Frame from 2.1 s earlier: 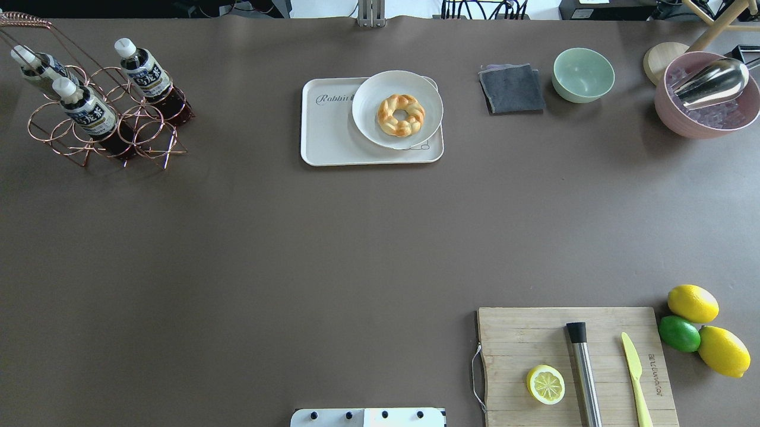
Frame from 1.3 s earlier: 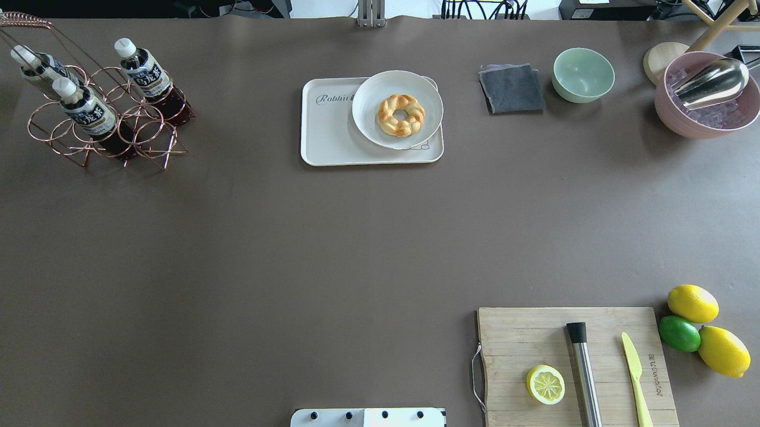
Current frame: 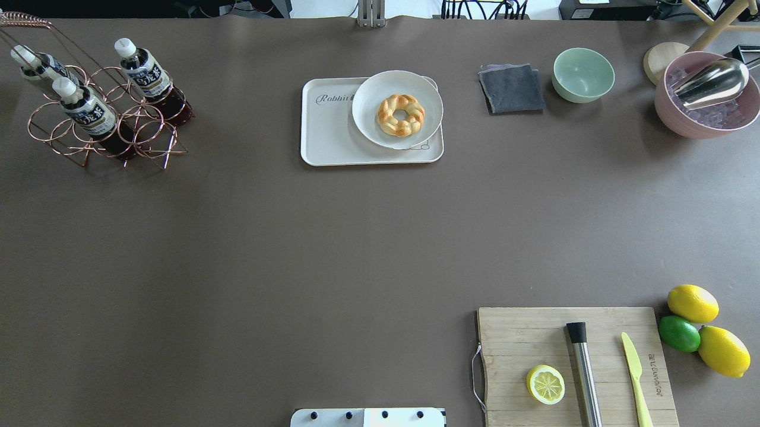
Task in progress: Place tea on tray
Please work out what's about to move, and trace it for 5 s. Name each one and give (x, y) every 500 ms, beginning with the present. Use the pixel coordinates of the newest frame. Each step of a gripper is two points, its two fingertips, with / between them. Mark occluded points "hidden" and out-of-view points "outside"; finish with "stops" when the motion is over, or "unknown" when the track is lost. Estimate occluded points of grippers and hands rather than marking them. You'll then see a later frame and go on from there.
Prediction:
robot's left gripper: outside outside outside outside outside outside outside/(37, 87) (39, 81)/(86, 92) (43, 87)/(88, 97) (52, 84)/(94, 94) (58, 86)/(93, 94)

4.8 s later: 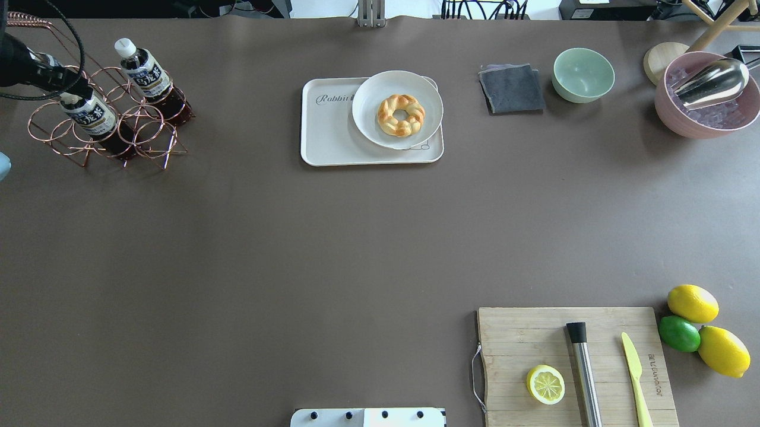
dark tea bottle with white cap: (96, 119) (96, 118) (90, 112) (67, 97) (59, 95) (139, 114) (251, 167) (342, 236) (360, 265) (365, 269) (366, 269)
robot's left gripper: (55, 86)/(94, 94) (64, 88)/(88, 93) (57, 77)/(73, 80) (22, 52)/(41, 54) outside/(18, 46) (94, 69)/(115, 70) (226, 126)/(248, 127) (327, 204)/(347, 206) (347, 236)/(367, 238) (349, 240)/(369, 242) (338, 239)/(380, 243)

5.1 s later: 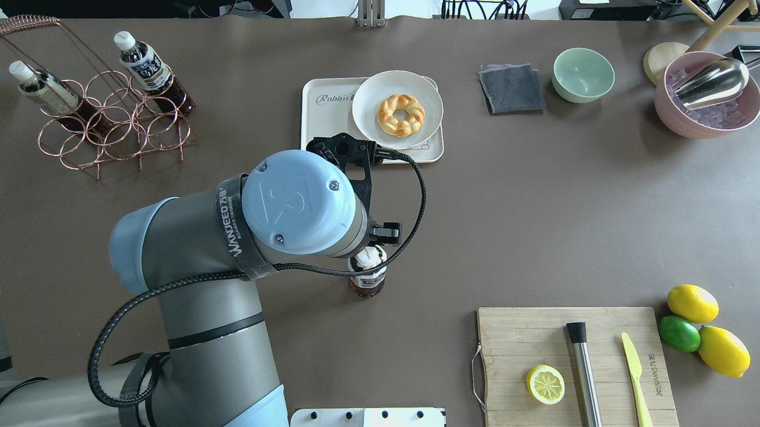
dark tea bottle with white cap: (366, 269) (366, 269) (366, 269) (366, 269) (366, 269) (366, 269) (366, 269) (366, 269) (366, 269) (364, 265) (363, 234)
robot's left gripper: (336, 236)/(381, 241) (294, 193)/(346, 197) (177, 130)/(231, 140) (45, 91)/(98, 106) (2, 86)/(56, 102) outside/(51, 99) stops
robot's right gripper: outside outside (640, 133)/(690, 140) (447, 180)/(505, 191) (360, 213)/(420, 219) (338, 229)/(394, 233) (341, 245)/(385, 246) (350, 248)/(376, 249) (347, 250)/(378, 250) (351, 252)/(372, 252) (352, 216)/(373, 216)

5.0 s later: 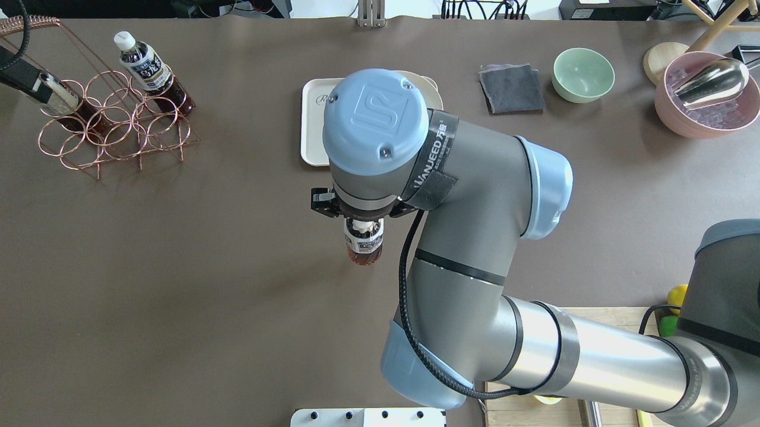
dark tea bottle with white cap: (363, 238) (362, 208) hidden hidden (328, 96) stops
robot's left gripper: outside/(50, 97) outside outside outside outside outside outside outside outside outside outside
robot's right gripper: (352, 221)/(373, 221) (327, 127)/(348, 128) (311, 55)/(330, 57) (313, 54)/(331, 56) (313, 68)/(330, 69) (299, 64)/(337, 66) (313, 38)/(365, 38) (465, 8)/(515, 2) (671, 39)/(716, 31) outside outside

